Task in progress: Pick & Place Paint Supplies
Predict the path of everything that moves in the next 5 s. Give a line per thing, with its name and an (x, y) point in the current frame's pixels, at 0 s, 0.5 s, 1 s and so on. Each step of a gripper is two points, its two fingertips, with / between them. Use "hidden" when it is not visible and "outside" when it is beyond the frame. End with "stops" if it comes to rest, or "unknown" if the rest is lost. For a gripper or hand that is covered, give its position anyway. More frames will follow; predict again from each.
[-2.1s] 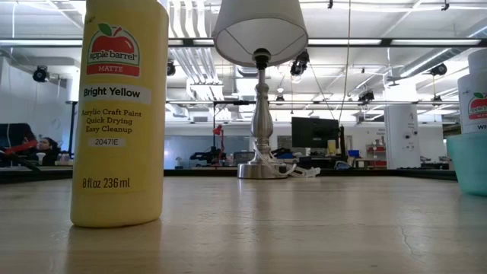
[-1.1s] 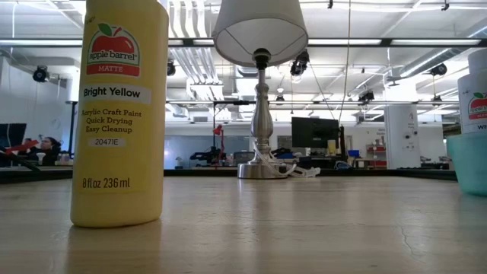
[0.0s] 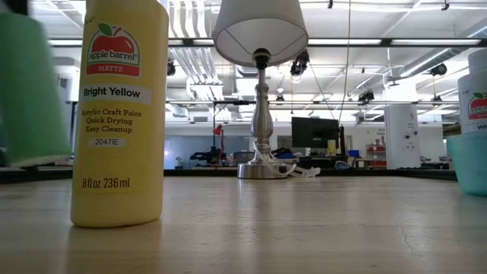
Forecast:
green paint bottle: (26, 84) (167, 65) (226, 27) (274, 20) (297, 15) (303, 11) (304, 11) (304, 11) (309, 4) hidden hidden
left gripper: (9, 6)/(24, 9) (137, 9)/(148, 15) outside outside outside outside outside outside outside outside outside
right gripper: outside outside (335, 3)/(324, 27) (325, 14)/(314, 37) (318, 26)/(307, 45) (312, 37)/(302, 53) (314, 39)/(303, 53) (312, 39)/(302, 52) outside outside outside

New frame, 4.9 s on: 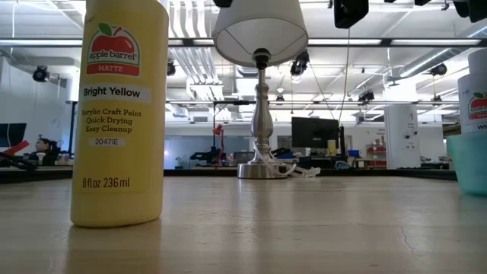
green paint bottle: hidden hidden hidden hidden hidden hidden hidden (332, 0) (328, 2) (298, 7) (280, 9)

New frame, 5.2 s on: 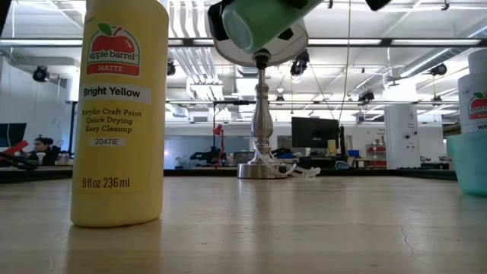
green paint bottle: (280, 9) (281, 17) (283, 22) (283, 22) (283, 22) (294, 34) (342, 41) (388, 24) hidden hidden hidden
left gripper: (303, 7)/(288, 36) (297, 26)/(285, 50) (294, 34)/(282, 56) (294, 34)/(282, 56) (294, 34)/(282, 56) (296, 25)/(282, 52) (289, 22)/(275, 51) (278, 36)/(266, 58) (283, 32)/(266, 53) stops
right gripper: outside (349, 0)/(335, 9) (354, 0)/(343, 11) (353, 0)/(343, 9) (353, 0)/(343, 9) (352, 1)/(349, 12) (350, 2)/(358, 16) outside outside outside outside

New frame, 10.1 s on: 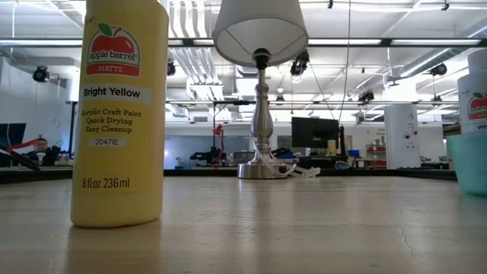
green paint bottle: hidden hidden hidden hidden hidden hidden hidden hidden hidden (295, 3) (320, 8)

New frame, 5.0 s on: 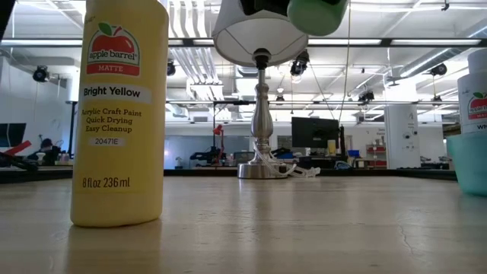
green paint bottle: (320, 8) (323, 7) (320, 8) (314, 9) (311, 9) (310, 9) (309, 10) (349, 12) (409, 14) hidden hidden
left gripper: (336, 2)/(310, 18) (339, 0)/(314, 15) (336, 5)/(310, 20) (327, 11)/(303, 26) (324, 12)/(300, 27) (323, 11)/(300, 27) (320, 7)/(296, 23) (316, 0)/(291, 18) outside outside outside

